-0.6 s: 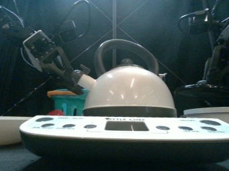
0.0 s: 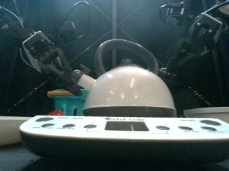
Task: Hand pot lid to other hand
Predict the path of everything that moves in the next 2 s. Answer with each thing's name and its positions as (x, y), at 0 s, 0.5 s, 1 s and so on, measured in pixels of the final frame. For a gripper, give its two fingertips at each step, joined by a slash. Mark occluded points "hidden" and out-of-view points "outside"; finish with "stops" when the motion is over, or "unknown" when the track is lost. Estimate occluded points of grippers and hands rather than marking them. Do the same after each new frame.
glass pot lid: (165, 77) (146, 77) hidden hidden hidden
left gripper: (82, 95)/(78, 92) (91, 89)/(86, 92) (114, 75)/(104, 92) (116, 78)/(106, 94) (117, 80)/(108, 96)
right gripper: (167, 73)/(162, 71) (148, 75)/(144, 71) (136, 74)/(134, 70) (135, 74)/(133, 71) (134, 75)/(131, 72)

